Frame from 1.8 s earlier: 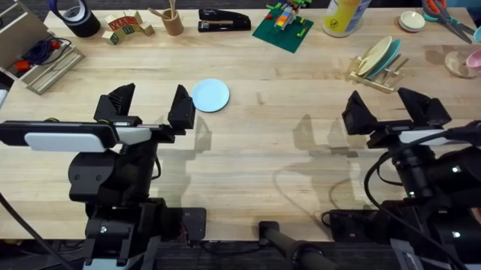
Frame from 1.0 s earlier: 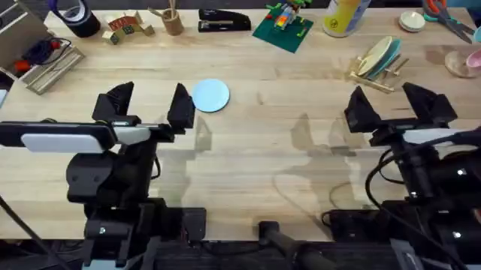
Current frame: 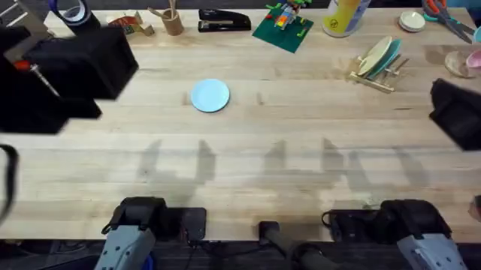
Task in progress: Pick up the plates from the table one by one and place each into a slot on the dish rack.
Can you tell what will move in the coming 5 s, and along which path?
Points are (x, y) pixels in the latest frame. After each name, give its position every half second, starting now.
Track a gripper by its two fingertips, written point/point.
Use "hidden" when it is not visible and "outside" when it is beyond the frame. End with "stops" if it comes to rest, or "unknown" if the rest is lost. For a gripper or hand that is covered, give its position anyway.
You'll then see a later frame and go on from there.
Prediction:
robot's left gripper: (25, 25)/(110, 25) (50, 1)/outside (83, 7)/(148, 2) (116, 6)/(116, 6) (139, 16)/(139, 16) (158, 41)/(158, 41) (179, 69)/(179, 69) (186, 79)/(186, 79) (193, 80)/(193, 80) (194, 86)/(194, 86) (197, 95)/(197, 95)
robot's right gripper: (444, 81)/outside (439, 55)/outside (410, 53)/(469, 51) stops

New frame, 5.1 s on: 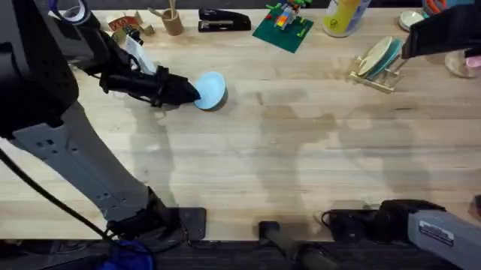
light blue plate: (210, 91) (210, 91) (210, 91) (210, 91) (210, 91) (210, 91) (210, 91) (212, 91) (217, 91) (228, 87) (261, 71)
robot's left gripper: (197, 95)/(197, 95) (197, 95)/(197, 95) (197, 95)/(197, 95) (197, 95)/(197, 95) (198, 95)/(198, 95) (198, 95)/(198, 95) (198, 95)/(198, 95) (197, 94)/(197, 94) (197, 94)/(197, 94) (181, 79)/(181, 79) (154, 76)/(154, 76)
robot's right gripper: (410, 53)/(470, 51) (396, 40)/(447, 44) (321, 18)/(354, 37) (252, 42)/(283, 54) (220, 70)/(250, 77) (203, 81)/(232, 86) (200, 83)/(229, 91) (214, 86)/(215, 86) (212, 86)/(212, 86) (234, 83)/(234, 83) (271, 61)/(271, 61)

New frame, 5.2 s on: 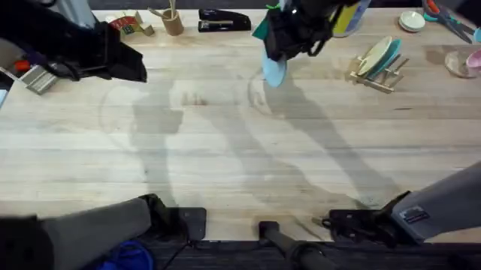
light blue plate: (274, 65) (289, 61) (303, 58) (330, 52) (371, 41) (411, 39) (438, 49) (458, 57) (462, 56) (456, 51) (454, 45)
robot's left gripper: (142, 76)/(142, 76) (131, 75)/(131, 75) (111, 77)/(152, 73) (117, 73)/(157, 72) stops
robot's right gripper: (281, 57)/(281, 57) (307, 43)/(307, 43) (314, 44)/(314, 44) (339, 46)/(339, 46) (385, 37)/(385, 37) (436, 27)/(436, 27) (458, 40)/(458, 40) outside (468, 55)/(468, 55) (468, 42)/(468, 42) (472, 40)/(472, 40)

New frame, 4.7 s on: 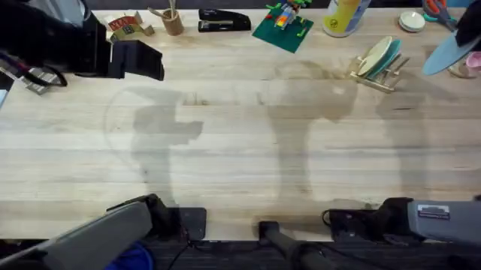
light blue plate: (453, 49) (454, 42) (455, 34) (454, 34) (449, 36) (431, 37) (423, 39) (411, 49) (403, 55) (402, 55) (397, 59)
robot's right gripper: (471, 43)/(471, 43) (472, 34)/(473, 35) (476, 25)/(476, 25) outside (465, 28)/(465, 28) (445, 30)/(445, 30) (441, 29)/(441, 29) (424, 39)/(424, 39) (414, 48)/(414, 48) (414, 48)/(414, 48) (406, 55)/(406, 55)

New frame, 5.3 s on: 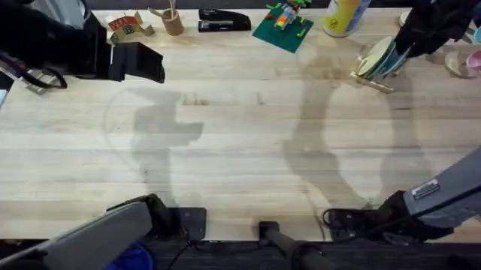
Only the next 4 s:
robot's right gripper: (406, 53)/(406, 53) (403, 52)/(409, 54) (403, 55)/(410, 57) (429, 27)/(446, 31) (457, 0)/outside outside outside outside outside

